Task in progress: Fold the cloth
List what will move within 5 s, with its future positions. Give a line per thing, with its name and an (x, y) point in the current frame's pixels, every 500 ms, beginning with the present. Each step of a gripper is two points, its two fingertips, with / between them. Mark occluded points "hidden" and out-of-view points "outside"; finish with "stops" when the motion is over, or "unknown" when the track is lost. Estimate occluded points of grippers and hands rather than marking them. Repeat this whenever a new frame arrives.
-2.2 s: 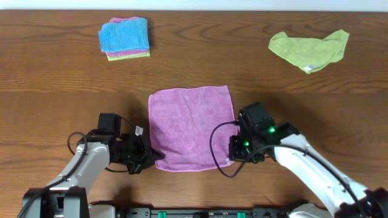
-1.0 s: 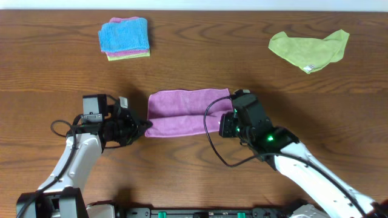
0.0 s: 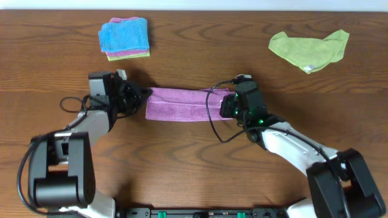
robot's left gripper: (151, 91)/(151, 90) (155, 90)/(155, 90) (151, 96)/(151, 96) (137, 97)/(146, 84) (153, 88)/(153, 88) (160, 96)/(160, 96) (157, 101)/(157, 101) stops
robot's right gripper: (225, 98)/(225, 98) (230, 96)/(230, 96) (224, 97)/(235, 98) (223, 98)/(239, 99) (228, 104)/(249, 107) (225, 110)/(244, 117) (222, 110)/(239, 118) (218, 106)/(232, 114) (215, 102)/(228, 109) (218, 109)/(234, 118) (225, 111)/(242, 119)

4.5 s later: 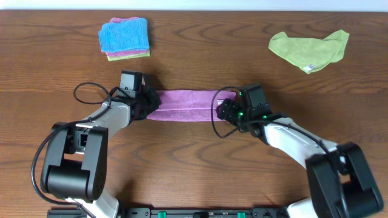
purple cloth: (191, 105) (191, 105) (191, 105) (190, 105) (190, 102) (186, 101) (180, 100) (174, 99) (170, 99) (168, 100) (166, 101)
robot's left gripper: (157, 102)/(158, 102) (157, 103)/(158, 102) (157, 103)/(158, 102) (157, 103)/(158, 102) (157, 103)/(158, 102) (157, 103)/(158, 103) (157, 102)/(158, 101) (156, 102)/(156, 102) (148, 100)/(148, 100) (137, 98)/(137, 98) (122, 99)/(123, 99)
robot's right gripper: (218, 109)/(234, 118) (225, 111)/(242, 119) (222, 107)/(235, 114) (220, 106)/(221, 106) (220, 101)/(220, 101) (208, 96)/(208, 96) (193, 84)/(193, 84) (175, 88)/(175, 88) (171, 94)/(171, 94) (165, 97)/(165, 97) (155, 103)/(155, 103)

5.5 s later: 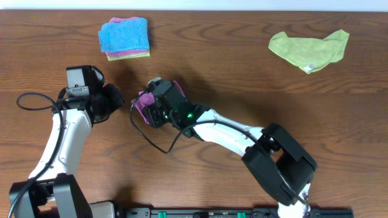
purple cloth: (162, 102) (162, 102) (162, 102) (162, 102) (162, 102) (162, 102) (162, 102) (162, 102) (164, 102) (168, 100) (170, 75)
robot's left gripper: (119, 99)/(120, 98) (113, 99)/(116, 96) (105, 115)/(125, 97) (114, 118)/(131, 99) (121, 120)/(137, 101) (129, 128)/(141, 108) (138, 132)/(146, 112) (145, 129)/(155, 108) (156, 118)/(164, 100) (161, 108)/(162, 107) (171, 75)/(171, 74)
robot's right gripper: (142, 113)/(154, 107) (142, 108)/(163, 97) (184, 98)/(210, 86) (245, 133)/(275, 123) (267, 147)/(298, 148) (271, 146)/(303, 148) stops

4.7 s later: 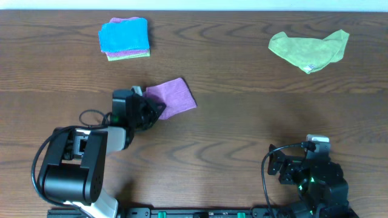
purple cloth: (169, 99) (166, 55) (152, 21) (140, 15) (132, 20) (124, 25) (119, 28) (117, 29) stops
robot's left gripper: (165, 105)/(165, 104) (169, 56)/(169, 55) (146, 14)/(146, 13) (135, 10)/(135, 10) (128, 16)/(128, 16) (121, 32)/(121, 31) (107, 41)/(115, 32) (99, 49)/(114, 32) (87, 48)/(105, 30) (93, 57)/(116, 41) (108, 68)/(133, 55)

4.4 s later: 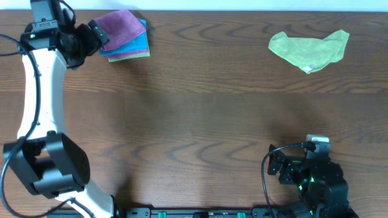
robot's left gripper: (87, 55)/(109, 37) (109, 67)/(131, 55) (116, 75)/(143, 66) (121, 61)/(149, 59) (113, 90)/(142, 92) (106, 131)/(135, 132) (105, 151)/(134, 151) (109, 152)/(138, 155) stops

